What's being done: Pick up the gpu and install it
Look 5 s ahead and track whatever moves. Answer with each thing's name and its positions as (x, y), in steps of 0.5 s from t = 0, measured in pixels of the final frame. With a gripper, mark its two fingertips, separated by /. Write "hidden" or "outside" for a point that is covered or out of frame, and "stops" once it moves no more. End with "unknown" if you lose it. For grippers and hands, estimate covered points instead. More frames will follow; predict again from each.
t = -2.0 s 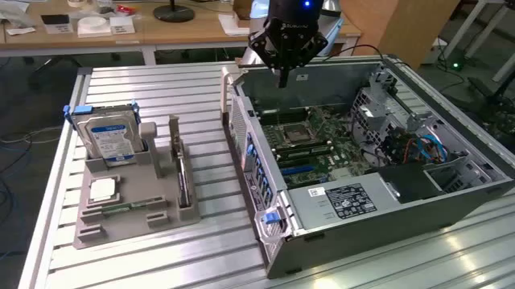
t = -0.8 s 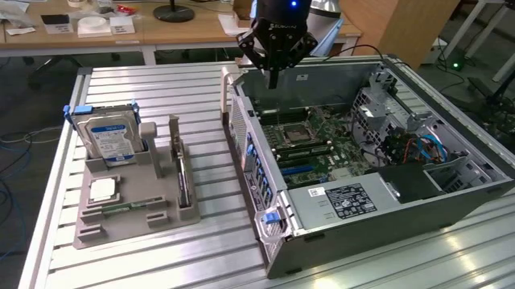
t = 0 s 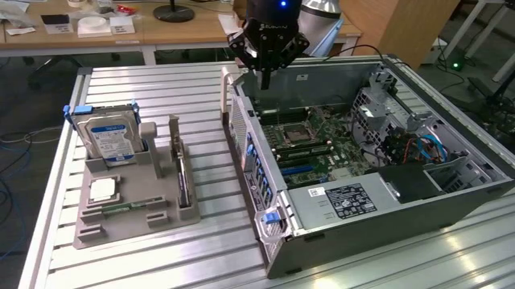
gripper: (262, 88)/(262, 88) (258, 88)/(258, 88) (254, 89)/(253, 89) (249, 89)/(249, 89) (245, 90)/(245, 90) (240, 90)/(240, 90) (235, 91)/(235, 91) (230, 91)/(230, 91) (225, 92)/(225, 92) (220, 93)/(220, 93) (215, 93)/(215, 93)

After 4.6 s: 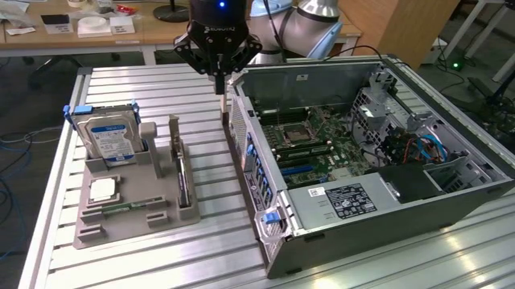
gripper: (219, 93)/(219, 93) (214, 93)/(214, 93) (209, 94)/(208, 94) (203, 95)/(203, 95) (198, 95)/(198, 95) (193, 96)/(192, 96) (187, 97)/(186, 97) (181, 97)/(181, 97) (175, 98)/(175, 98) (168, 99)/(168, 99) (161, 100)/(161, 100)

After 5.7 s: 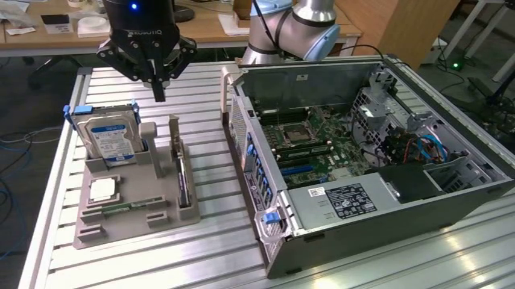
gripper: (160, 100)/(160, 100) (160, 100)/(160, 100) (160, 100)/(160, 100) (165, 100)/(156, 101) (170, 99)/(150, 101) (176, 98)/(144, 100) (177, 99)/(141, 102) (178, 105)/(142, 109) (179, 116)/(143, 120) (180, 125)/(144, 130) (181, 132)/(145, 138)

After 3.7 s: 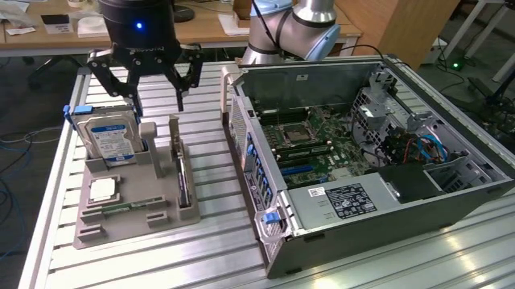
gripper: (178, 110)/(142, 114) (180, 119)/(143, 124) (181, 128)/(144, 133) (182, 135)/(145, 141) (183, 141)/(147, 147) (184, 145)/(148, 151) (189, 147)/(154, 154) (190, 150)/(157, 156) (191, 153)/(158, 159) stops

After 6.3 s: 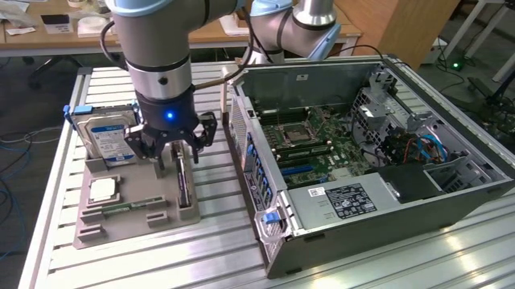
gripper: (194, 162)/(163, 168) (196, 164)/(162, 171) (196, 166)/(163, 173) (196, 167)/(164, 174) (196, 170)/(164, 176) (197, 173)/(165, 179) (197, 173)/(165, 179) (195, 174)/(167, 180) (194, 176)/(169, 181) (190, 177)/(173, 181) (189, 179)/(176, 181)

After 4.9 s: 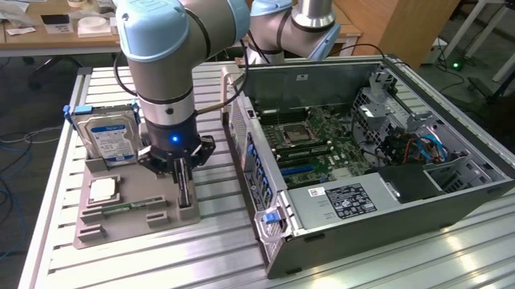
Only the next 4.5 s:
graphics card: (180, 167) (181, 167) (181, 167) (181, 167) (181, 167) (181, 167) (181, 162) (180, 157) (178, 150) (177, 144)
gripper: (189, 178)/(176, 181) (188, 179)/(176, 181) (187, 179)/(178, 181) (187, 180)/(178, 182) (187, 180)/(178, 182) (187, 179)/(178, 181) (187, 175)/(177, 177) (186, 169)/(176, 171) (185, 162)/(175, 164) (184, 155)/(173, 157)

